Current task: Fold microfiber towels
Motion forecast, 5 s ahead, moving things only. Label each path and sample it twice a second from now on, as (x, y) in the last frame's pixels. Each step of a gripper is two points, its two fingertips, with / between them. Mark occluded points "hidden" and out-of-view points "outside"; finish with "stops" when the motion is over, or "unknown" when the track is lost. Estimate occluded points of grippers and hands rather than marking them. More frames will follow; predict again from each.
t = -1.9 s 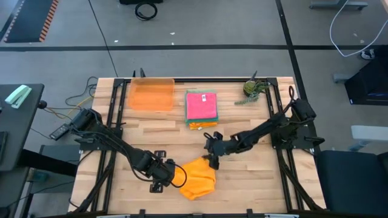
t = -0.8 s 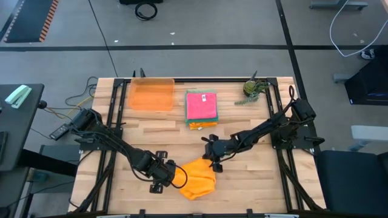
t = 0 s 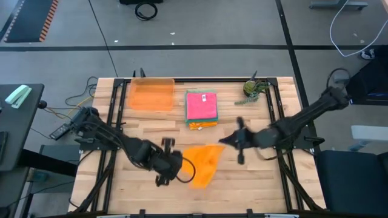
orange microfiber towel: (201, 163) (202, 135) (201, 154) (200, 166) stops
robot's left gripper: (175, 165)/(175, 165) (179, 140)/(179, 140) (181, 190)/(181, 190) (181, 176)/(181, 176) stops
robot's right gripper: (218, 142)/(218, 142) (231, 136)/(231, 136) (231, 186)/(231, 186) (224, 183)/(224, 182) (228, 185)/(231, 177) (228, 186)/(231, 180) (228, 190)/(231, 184) (227, 188)/(230, 183) (228, 188)/(230, 185) (228, 190)/(230, 184) (228, 190)/(228, 189)

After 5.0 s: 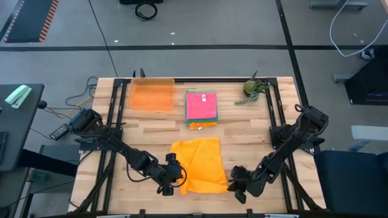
orange microfiber towel: (200, 166) (201, 162) (199, 155) (201, 163) (205, 156) (210, 147) (208, 144) (208, 169) (209, 171) (209, 165) (209, 161)
robot's left gripper: (183, 177)/(183, 178) (180, 183)/(179, 183) (173, 155)/(173, 155) (167, 170)/(167, 170) (169, 202)/(169, 203) (177, 144)/(177, 144) (180, 141)/(180, 141) (178, 197)/(178, 197) (184, 170)/(184, 170) (187, 146)/(187, 146) (187, 143)/(187, 144)
robot's right gripper: (228, 190)/(228, 189) (233, 181)/(233, 180) (234, 139)/(234, 139) (233, 172)/(233, 172) (234, 203)/(234, 203) (240, 138)/(240, 137) (242, 142)/(242, 142) (235, 195)/(235, 195) (240, 172)/(240, 172) (237, 153)/(237, 153) (237, 147)/(237, 147)

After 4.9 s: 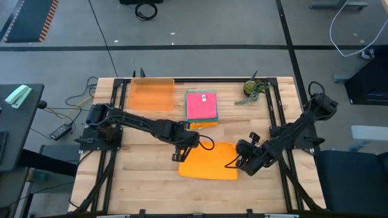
robot's left gripper: (187, 144)/(187, 144) (187, 142)/(187, 143) (190, 142)/(189, 149) (189, 156)/(189, 156) (190, 172)/(190, 172) (196, 178)/(195, 178) (187, 169)/(187, 169) (195, 185)/(195, 186) (196, 189)/(196, 189) (202, 172)/(202, 173) (204, 167)/(204, 167)
robot's right gripper: (237, 148)/(237, 148) (235, 142)/(235, 142) (233, 139)/(237, 134) (230, 166)/(230, 165) (234, 153)/(234, 153) (219, 162)/(219, 162) (207, 187)/(207, 187) (225, 178)/(225, 178) (220, 186)/(220, 186) (221, 181)/(221, 181) (233, 163)/(233, 163)

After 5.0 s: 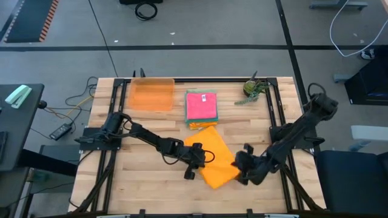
robot's left gripper: (204, 167)/(204, 167) (205, 166)/(205, 166) (204, 171)/(204, 173) (206, 178)/(203, 182) (209, 176)/(205, 181) (215, 176)/(212, 180) (215, 181)/(213, 184) (215, 180)/(212, 183) (213, 187)/(211, 189) (213, 187)/(212, 188) (214, 184)/(211, 189)
robot's right gripper: (233, 163)/(233, 163) (217, 181)/(217, 181) (217, 179)/(217, 179) (216, 176)/(216, 176) (215, 175)/(215, 175) (217, 178)/(217, 178) stops

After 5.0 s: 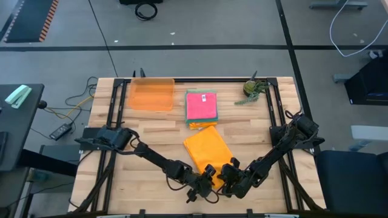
orange microfiber towel: (212, 157) (212, 157) (210, 159) (208, 164) (208, 164) (207, 166) (205, 168) stops
robot's left gripper: (214, 184)/(211, 189) (215, 186)/(213, 188) (210, 190)/(210, 190) (206, 194)/(206, 194) (205, 194)/(205, 195) (204, 196)/(204, 196) (199, 199)/(199, 199) stops
robot's right gripper: (218, 177)/(218, 177) (218, 177)/(218, 177) (221, 179)/(221, 178) (229, 182)/(229, 178) (230, 182)/(230, 182) (232, 184)/(232, 184) (231, 192)/(230, 189) (234, 196)/(230, 189) (233, 197)/(229, 190) (233, 195)/(230, 190) (232, 193)/(231, 191)

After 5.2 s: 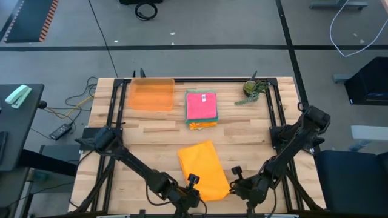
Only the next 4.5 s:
orange microfiber towel: (204, 171) (196, 173) (193, 168) (193, 164) (193, 160) (191, 158) (191, 157) (190, 155) stops
robot's left gripper: (200, 199)/(200, 199) (188, 193)/(188, 193) (179, 171)/(179, 171) (181, 161)/(182, 161) (181, 160)/(181, 160) (180, 157)/(180, 157) (177, 154)/(180, 157) (176, 154)/(176, 155) (175, 138)/(177, 141) (181, 143)/(181, 144)
robot's right gripper: (230, 193)/(230, 191) (224, 192)/(224, 190) (208, 160)/(208, 158) (208, 150)/(209, 148) (205, 145)/(205, 143) (203, 141)/(203, 140) (202, 142)/(202, 141) (196, 140)/(196, 138) stops

